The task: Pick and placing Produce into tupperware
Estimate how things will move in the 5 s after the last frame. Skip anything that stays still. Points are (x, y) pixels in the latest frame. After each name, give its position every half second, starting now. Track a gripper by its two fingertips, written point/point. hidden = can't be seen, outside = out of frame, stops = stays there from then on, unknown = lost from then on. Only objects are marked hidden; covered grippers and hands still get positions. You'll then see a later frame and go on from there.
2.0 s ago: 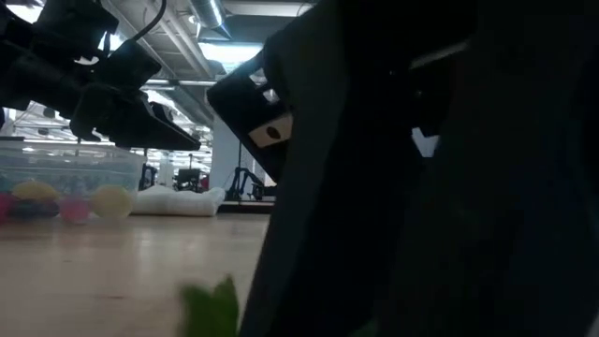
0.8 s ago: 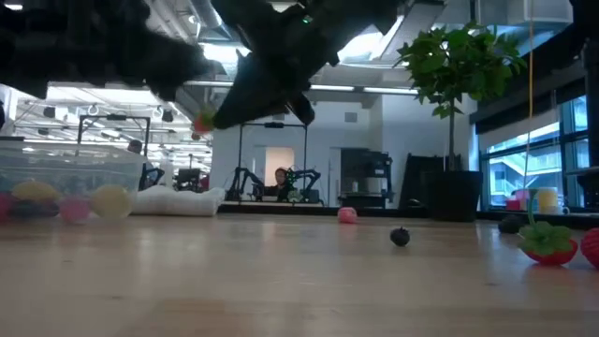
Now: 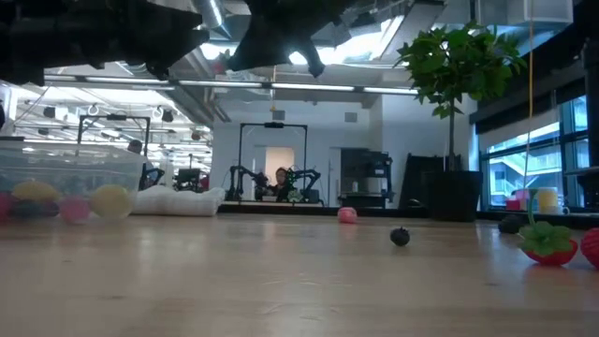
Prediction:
small red toy strawberry: (220, 64) (217, 29) (209, 6) hidden hidden hidden hidden hidden hidden hidden hidden
robot's left gripper: (209, 35)/(203, 21) (211, 45)/(208, 33) (207, 21)/(202, 3) (205, 11)/outside outside outside outside outside outside outside outside
robot's right gripper: (231, 68)/(231, 68) (225, 36)/(225, 36) (217, 17)/(217, 17) (212, 2)/(212, 2) outside outside outside outside outside outside (208, 26)/(224, 43)

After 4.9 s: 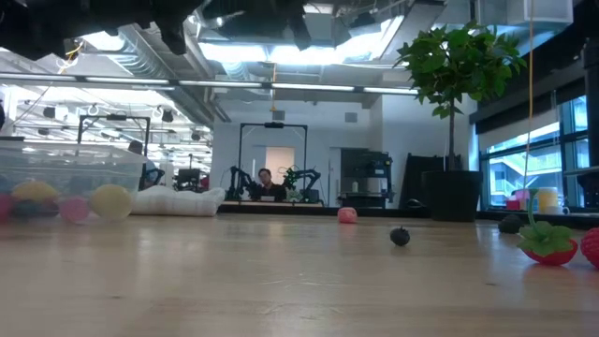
robot's left gripper: outside (184, 49)/(179, 40) (136, 119)/(133, 110) (100, 124)/(100, 118) (67, 165)/(68, 161) (55, 178)/(56, 175) (55, 179)/(56, 174) (82, 143)/(81, 135) (169, 65)/(166, 54) (182, 84)/(176, 70) (206, 74)/(203, 59)
robot's right gripper: (205, 17)/(220, 33) (212, 36)/(229, 52) (213, 38)/(229, 53) (215, 42)/(231, 57) (216, 44)/(232, 59) (216, 44)/(232, 59) (216, 44)/(232, 59) (221, 50)/(237, 64) (246, 58)/(255, 79) (301, 92)/(297, 102) (357, 211)/(338, 208)

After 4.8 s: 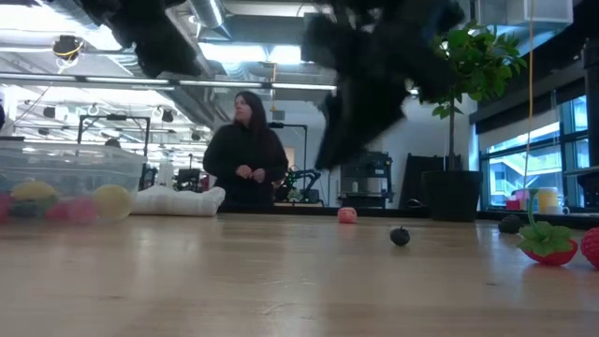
robot's right gripper: (329, 172)/(319, 173) (352, 214)/(330, 210) (327, 183)/(302, 179) (329, 173)/(300, 170) (315, 157)/(287, 157) (344, 139)/(299, 155) (406, 37)/(310, 65) outside outside/(321, 30) outside/(323, 193) outside/(299, 282)

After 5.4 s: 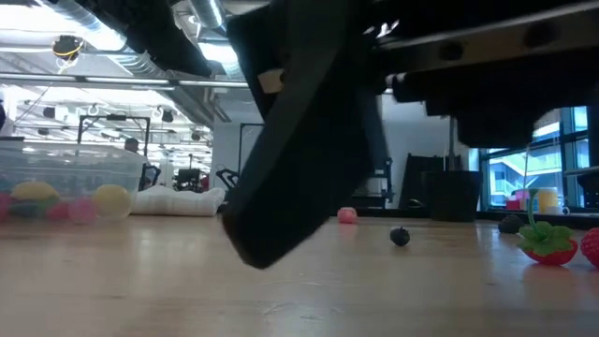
robot's left gripper: (210, 75)/(206, 67) (210, 75)/(206, 67) (210, 75)/(206, 66) (209, 74)/(205, 64) (209, 74)/(206, 64) (209, 74)/(205, 64) (208, 70)/(202, 59) (204, 65)/(197, 53) stops
robot's right gripper: outside/(253, 243) outside outside outside outside outside outside outside outside (429, 164)/(393, 170) outside/(434, 58)

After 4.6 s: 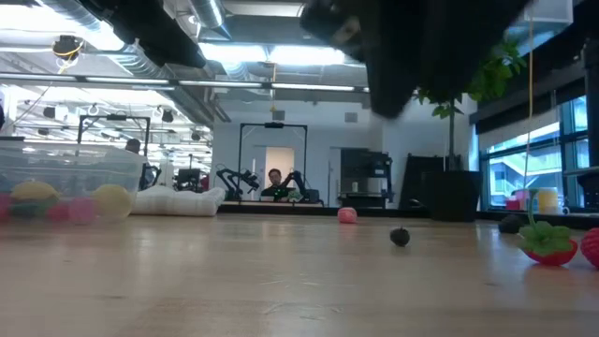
robot's left gripper: (204, 65)/(197, 53) (204, 65)/(197, 53) (203, 66)/(196, 55) (193, 80)/(184, 70) (193, 79)/(184, 69) (193, 79)/(184, 70) (193, 79)/(184, 70) (193, 79)/(184, 70) (193, 80)/(184, 70) (193, 79)/(184, 70) (185, 22)/(171, 2)
robot's right gripper: (437, 104)/(390, 123) outside/(518, 27) outside outside outside outside outside outside (232, 131)/outside (380, 93)/(372, 95) outside/(159, 4)

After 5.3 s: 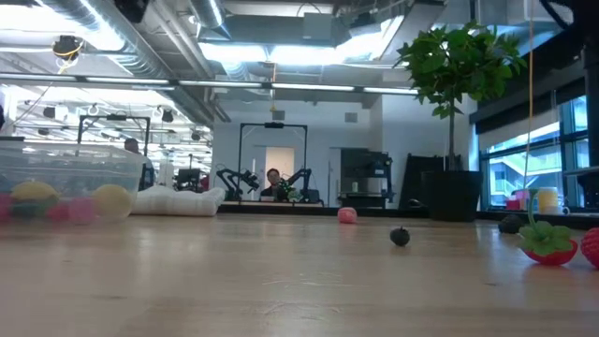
robot's right gripper: outside (113, 15)/(117, 19) (108, 60)/(111, 62) (99, 105)/(102, 106) (109, 143)/(112, 144) (111, 145)/(114, 145) (110, 144)/(115, 145) stops

